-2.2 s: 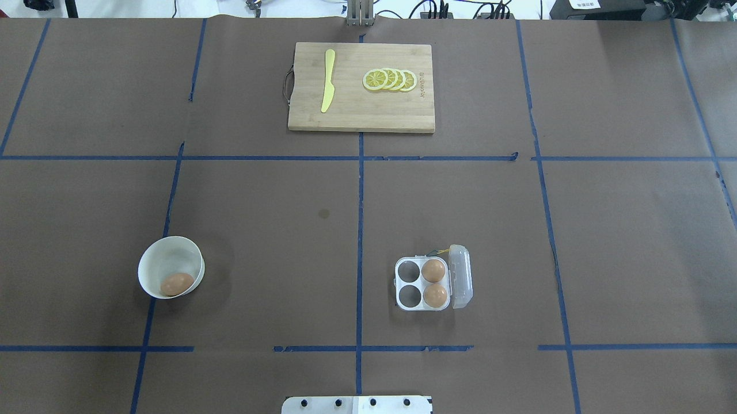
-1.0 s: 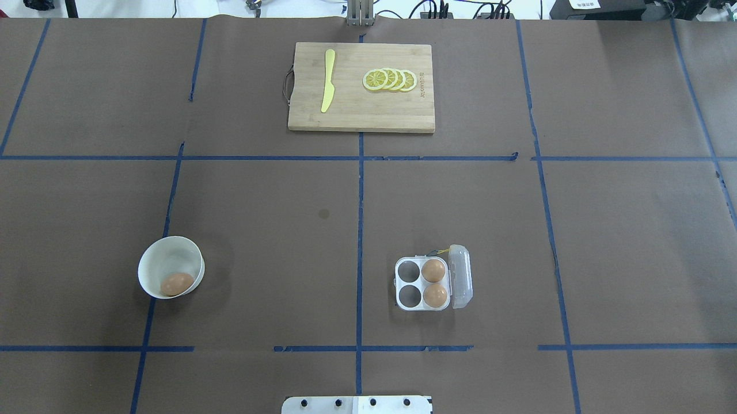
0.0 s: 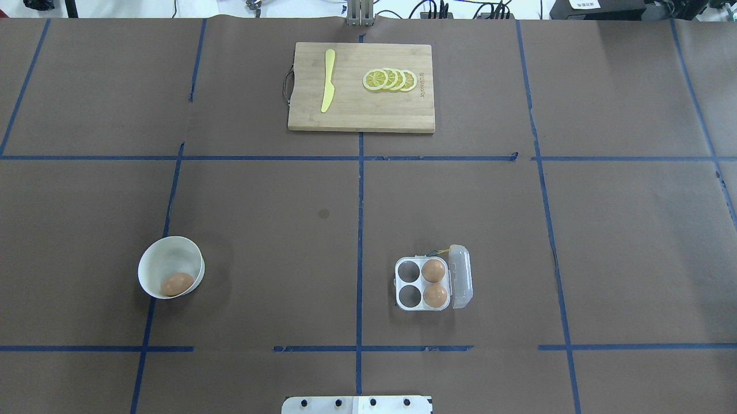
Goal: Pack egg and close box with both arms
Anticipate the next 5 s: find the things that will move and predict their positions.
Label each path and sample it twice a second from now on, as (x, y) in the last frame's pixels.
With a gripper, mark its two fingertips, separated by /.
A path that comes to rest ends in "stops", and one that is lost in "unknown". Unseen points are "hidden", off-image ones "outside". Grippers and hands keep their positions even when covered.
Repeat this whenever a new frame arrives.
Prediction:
brown egg: (176, 284) (176, 284) (176, 284) (176, 284) (176, 284) (176, 284) (176, 284) (176, 282) (174, 278) (177, 269) (194, 235)
robot's left gripper: outside (36, 142)/(54, 175) (95, 195)/(111, 226) (146, 241)/(160, 266) (160, 259)/(172, 281) (163, 267)/(175, 290) (164, 270)/(175, 291) (166, 270)/(177, 292) (170, 271)/(180, 289) (171, 270)/(181, 287) (187, 233)/(196, 250)

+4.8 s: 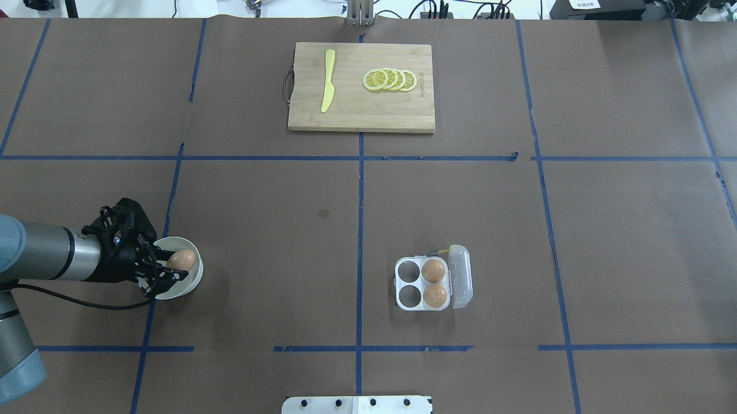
brown egg: (181, 261) (210, 204) (262, 165) (303, 181) (388, 239) (413, 264) (414, 274) (412, 273) stops
robot's left gripper: (178, 257)/(187, 274) (206, 198)/(215, 217) (259, 153)/(268, 175) (329, 193)/(338, 215) (392, 229)/(400, 252) (412, 254)/(421, 278) (416, 263)/(425, 287) (415, 263)/(426, 293) (418, 260)/(431, 290) (393, 227)/(417, 270) (303, 161)/(332, 197)

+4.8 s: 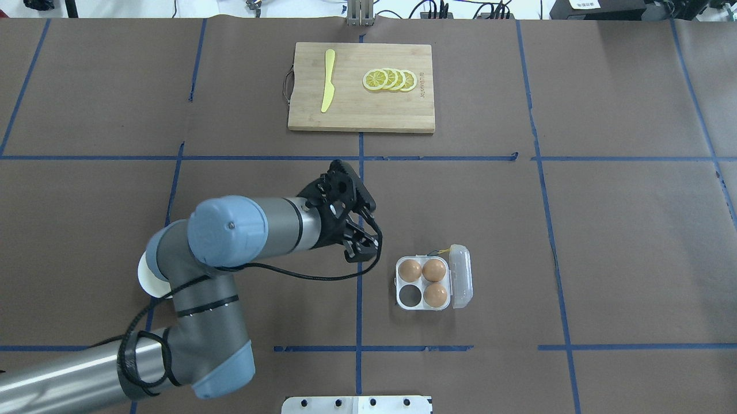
robot's left gripper: (355, 195)/(380, 235) (223, 109)/(259, 143) (58, 81)/(103, 107) outside outside outside outside outside outside outside outside
robot's right gripper: outside outside outside outside outside outside (655, 210)/(689, 206) (550, 240)/(558, 240) (444, 261)/(444, 261) (436, 252)/(437, 252) (512, 225)/(523, 225)

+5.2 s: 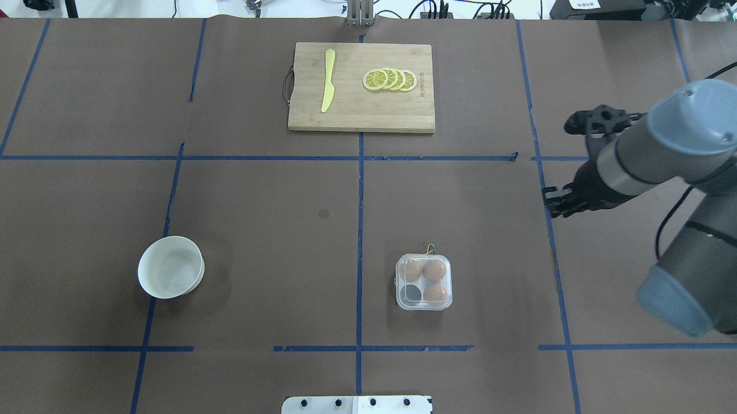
robot's right gripper: (558, 212)/(570, 211) (724, 186)/(736, 183) outside outside outside stops

